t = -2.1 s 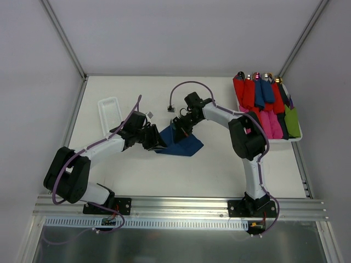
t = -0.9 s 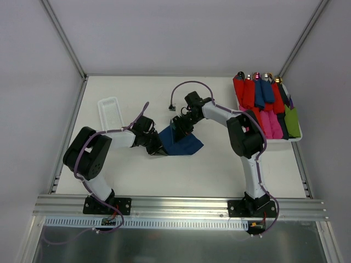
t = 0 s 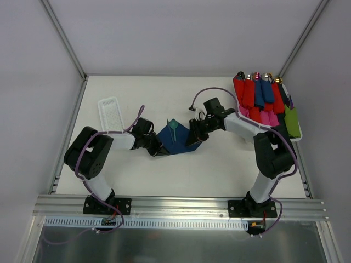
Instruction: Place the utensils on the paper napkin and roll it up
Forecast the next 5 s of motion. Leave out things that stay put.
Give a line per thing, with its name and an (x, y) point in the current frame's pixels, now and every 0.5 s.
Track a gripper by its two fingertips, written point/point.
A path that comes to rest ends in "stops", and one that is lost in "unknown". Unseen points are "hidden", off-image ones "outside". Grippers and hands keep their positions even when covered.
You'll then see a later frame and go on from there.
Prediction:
robot's left gripper: (169, 154)/(169, 154) (169, 154)/(169, 154) (169, 154)/(169, 154) (165, 155)/(167, 153) (162, 157)/(163, 156) (165, 146)/(167, 145) (174, 151)/(175, 151) (171, 155)/(172, 154) (170, 155)/(170, 155) stops
robot's right gripper: (186, 145)/(187, 145) (179, 150)/(180, 150) (182, 151)/(183, 151) (183, 150)/(184, 151) (183, 150)/(184, 151) (183, 150)/(184, 151) (183, 150)/(184, 150) (184, 151)/(185, 151) (197, 151)/(198, 152) (192, 135)/(193, 135) (179, 141)/(181, 141)

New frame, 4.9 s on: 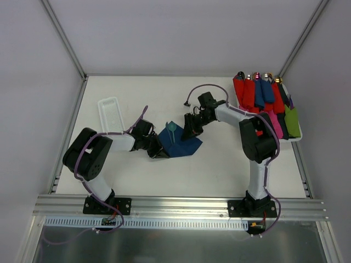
robot's left gripper: (169, 156)/(169, 156) (169, 157)/(169, 156) (168, 157)/(169, 156) (168, 157)/(169, 156) (168, 157)/(169, 157) (168, 157)/(169, 157) (168, 157)/(169, 157) (165, 152)/(168, 150) (148, 153)/(154, 148) (146, 152)/(152, 146) (150, 143)/(155, 138)
robot's right gripper: (181, 140)/(183, 140) (180, 148)/(181, 148) (180, 150)/(181, 150) (174, 148)/(175, 148) (174, 144)/(174, 144) (174, 144)/(174, 145) (174, 147)/(175, 147) stops

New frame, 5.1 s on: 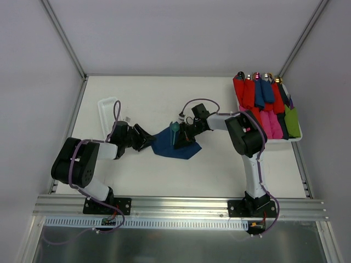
dark blue paper napkin: (175, 143) (175, 143) (175, 143) (175, 143) (174, 143) (176, 143) (179, 142) (180, 142) (183, 141) (185, 140) (186, 140)
robot's left gripper: (150, 143)/(154, 138) (150, 141)/(152, 138) (151, 141)/(151, 141) (155, 145)/(159, 140) (153, 145)/(156, 140) (154, 138)/(155, 138) (170, 139)/(170, 138) (178, 139)/(179, 139) (180, 139)/(180, 139) (179, 143)/(179, 142) (179, 143)/(179, 143)
robot's right gripper: (174, 148)/(175, 148) (174, 148)/(175, 148) (174, 148)/(175, 148) (174, 148)/(175, 148) (174, 148)/(175, 148) (174, 148)/(175, 148) (174, 147)/(175, 148) (175, 147)/(175, 148) (177, 146)/(178, 146) (181, 143)/(182, 144) (191, 134)/(192, 134)

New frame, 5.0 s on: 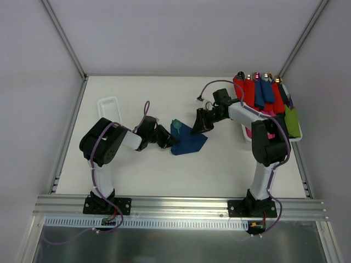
robot's left gripper: (179, 143)/(179, 143) (179, 142)/(180, 142) (181, 143)/(182, 142) (180, 142)/(181, 142) (180, 142)/(180, 142) (180, 141)/(181, 141) (183, 138)/(184, 138) (184, 142)/(188, 137) (184, 142)/(194, 130) stops
robot's right gripper: (191, 134)/(192, 134) (193, 143)/(194, 143) (192, 145)/(192, 145) (192, 143)/(194, 143) (187, 144)/(189, 144) (188, 150)/(189, 150) (187, 150)/(188, 150) (187, 150)/(188, 150) (186, 141)/(187, 142) (186, 147)/(187, 148) (180, 140)/(181, 141)

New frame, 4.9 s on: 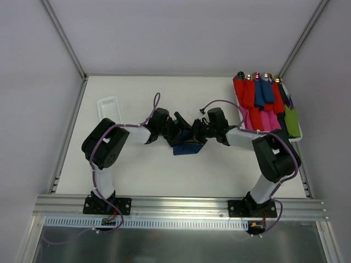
dark blue paper napkin: (187, 140) (186, 139) (186, 139) (185, 138) (185, 138) (185, 137) (185, 137) (182, 138) (179, 140) (180, 138) (181, 137)
robot's left gripper: (184, 142)/(194, 130) (183, 141)/(193, 129) (182, 141)/(193, 129) (182, 141)/(193, 129) (182, 140)/(193, 129) (182, 140)/(193, 128) (182, 140)/(193, 128) (182, 140)/(194, 129) (177, 142)/(190, 133) (179, 140)/(190, 133) (181, 142)/(183, 140)
robot's right gripper: (181, 141)/(182, 141) (181, 141)/(182, 142) (182, 141)/(184, 142) (184, 141)/(187, 143) (184, 140)/(187, 142) (183, 139)/(186, 142) (185, 141)/(186, 142) (186, 140)/(186, 140) (187, 140)/(187, 140) (188, 138)/(188, 138) (187, 136)/(188, 137)

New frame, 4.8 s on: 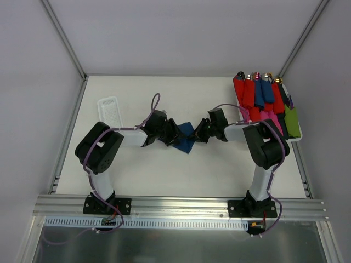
robot's left gripper: (180, 141)/(186, 137) (182, 142)/(183, 142) (184, 143)/(184, 142) (184, 143)/(185, 142) (180, 140)/(182, 138) (175, 135)/(177, 134) (180, 137)/(181, 136) (182, 139)/(182, 139) stops
robot's right gripper: (187, 138)/(187, 138) (192, 127)/(193, 128) (186, 137)/(186, 137) (187, 141)/(189, 142) (186, 141)/(189, 143) (187, 142)/(189, 143) (187, 142)/(189, 143) (188, 141)/(190, 143) (198, 130)/(204, 135) (194, 130)/(201, 134) (189, 131)/(192, 136)

